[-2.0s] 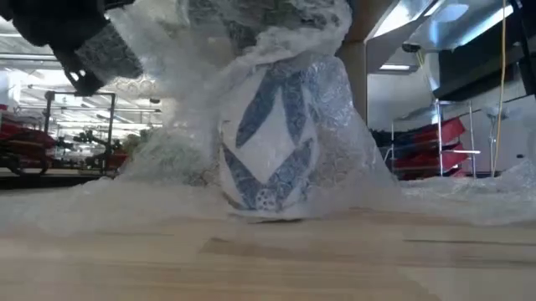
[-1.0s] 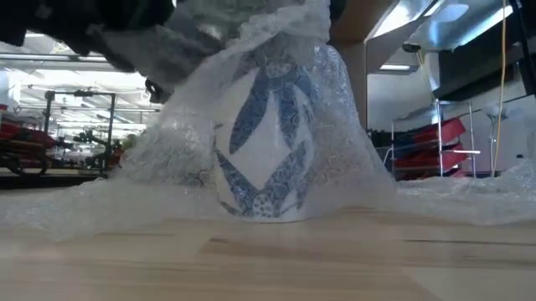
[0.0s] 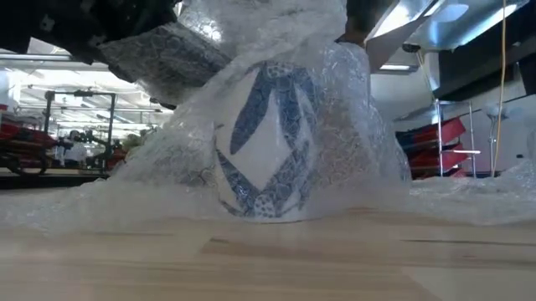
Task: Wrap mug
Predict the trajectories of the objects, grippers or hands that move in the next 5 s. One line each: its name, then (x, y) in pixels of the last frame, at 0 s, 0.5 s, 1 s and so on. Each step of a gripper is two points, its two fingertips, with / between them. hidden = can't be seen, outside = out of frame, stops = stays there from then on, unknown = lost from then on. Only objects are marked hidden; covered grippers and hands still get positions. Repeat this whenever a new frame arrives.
blue and white patterned mug: (264, 141) (264, 141) (263, 142) (262, 142) (266, 142) (275, 140) (285, 140) (295, 140) (293, 140) (292, 141) (274, 142)
clear bubble wrap sheet: (248, 141) (246, 144) (232, 145) (225, 146) (229, 150) (238, 158) (244, 160) (250, 163) (261, 156) (261, 156) (239, 198)
left gripper: (241, 74)/(203, 111) (243, 74)/(204, 111) (244, 75)/(207, 112) (216, 65)/(183, 90) (203, 56)/(167, 82) (235, 60)/(184, 112) (248, 65)/(193, 114) (261, 71)/(201, 115) (258, 67)/(198, 110) (256, 67)/(197, 109) (245, 67)/(194, 115)
right gripper: (331, 38)/(350, 35) (322, 75)/(342, 71) (303, 60)/(328, 68) (295, 53)/(322, 66) (300, 51)/(328, 63) (308, 53)/(338, 61) (298, 68)/(332, 74) (289, 84)/(327, 88) (289, 46)/(318, 46) (318, 33)/(333, 29) (297, 88)/(310, 75)

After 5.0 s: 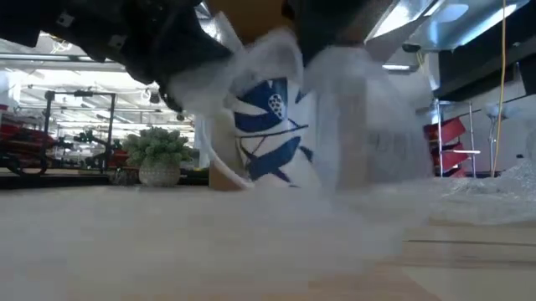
blue and white patterned mug: (274, 142) (256, 150) (266, 148) (245, 150) (255, 152) (253, 155) (248, 140) (259, 140) (259, 140) (262, 140) (272, 140)
clear bubble wrap sheet: (239, 198) (255, 207) (255, 207) (239, 205) (239, 186) (251, 210) (268, 207) (268, 174) (268, 164) stops
left gripper: (245, 67)/(194, 115) (240, 74)/(189, 121) (258, 89)/(199, 127) (254, 86)/(201, 134) (254, 94)/(206, 140) (257, 89)/(207, 133) (274, 71)/(211, 105) (270, 73)/(213, 105) (267, 74)/(214, 105) (265, 75)/(214, 102) (259, 73)/(214, 95)
right gripper: (297, 88)/(310, 75) (286, 63)/(301, 59) (322, 96)/(352, 96) (314, 113)/(337, 119) (328, 84)/(343, 87) (314, 115)/(335, 118) (321, 120)/(349, 124) (315, 93)/(341, 94) (320, 77)/(343, 74) (322, 71)/(345, 67) (330, 64)/(357, 59)

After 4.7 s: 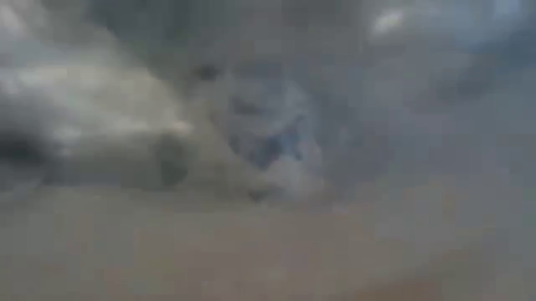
blue and white patterned mug: (265, 140) (276, 140) (281, 140) (281, 140) (286, 140) (293, 140) stops
left gripper: (264, 75)/(214, 100) (255, 71)/(214, 92) (261, 63)/(218, 96) (261, 63)/(218, 96) (261, 64)/(218, 96) (261, 67)/(219, 96) (259, 67)/(217, 96) (253, 67)/(211, 96) (247, 67)/(205, 96) (218, 84)/(172, 105) (176, 176)/(142, 176)
right gripper: (322, 71)/(345, 67) (335, 59)/(364, 54) (343, 63)/(373, 59) (343, 63)/(373, 59) (338, 59)/(366, 57) (331, 54)/(356, 54) (330, 55)/(355, 55) stops

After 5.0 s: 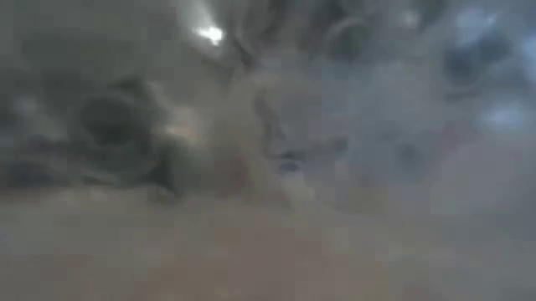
left gripper: (176, 176)/(142, 176) (222, 127)/(180, 147) (250, 73)/(206, 99) (262, 70)/(214, 98) (275, 67)/(222, 96) stops
right gripper: (327, 57)/(352, 57) (327, 57)/(352, 57) (328, 56)/(353, 56) (329, 55)/(354, 54) (331, 54)/(356, 52) (331, 54)/(356, 52) (331, 52)/(356, 50) (334, 51)/(360, 49) (338, 50)/(365, 49) (341, 47)/(368, 45) (349, 43)/(375, 42)

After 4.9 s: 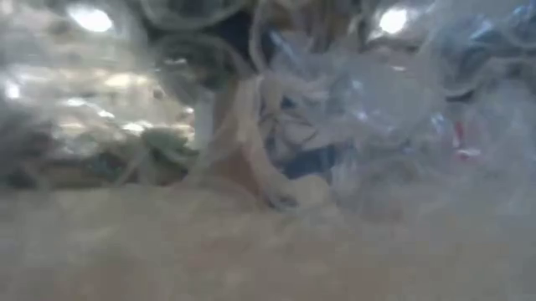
blue and white patterned mug: (301, 140) (301, 140) (301, 140) (301, 140) (302, 140) (303, 140) (307, 140) (312, 140) (327, 140) (327, 140) (335, 139)
left gripper: (275, 67)/(222, 96) (275, 67)/(222, 96) (275, 67)/(222, 96) (275, 67)/(222, 96) (275, 67)/(222, 96) (276, 67)/(222, 96) (277, 67)/(222, 96) (278, 67)/(223, 96) (283, 69)/(226, 99) (285, 69)/(228, 99) (288, 69)/(228, 99)
right gripper: (343, 42)/(368, 40) (373, 50)/(402, 50) (377, 113)/(402, 121) (350, 137)/(380, 142) (338, 117)/(368, 120) (328, 86)/(358, 86) (328, 79)/(358, 81) (331, 79)/(360, 84) (335, 54)/(364, 59) (327, 75)/(356, 75) (337, 61)/(366, 65)

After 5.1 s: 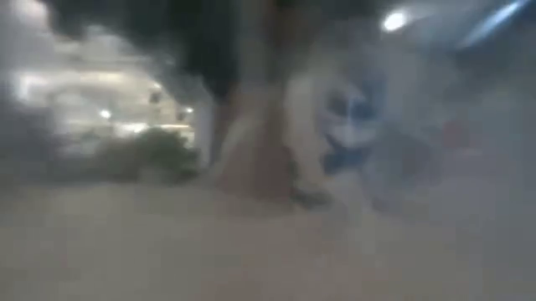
blue and white patterned mug: (337, 139) (340, 139) (343, 139) (344, 139) (346, 139) (347, 139) (349, 138) stops
left gripper: (289, 69)/(228, 99) (294, 69)/(229, 99) (297, 70)/(229, 99) (298, 70)/(229, 99) (299, 70)/(229, 99) (300, 70)/(229, 99) (303, 71)/(230, 99) stops
right gripper: (339, 59)/(368, 63) (342, 65)/(371, 67) (344, 71)/(373, 71) (345, 71)/(376, 71) (346, 71)/(379, 71) (344, 69)/(377, 69) (337, 65)/(367, 67) (348, 61)/(376, 64) (374, 56)/(400, 60) (412, 63)/(441, 73) (364, 42)/(394, 38)

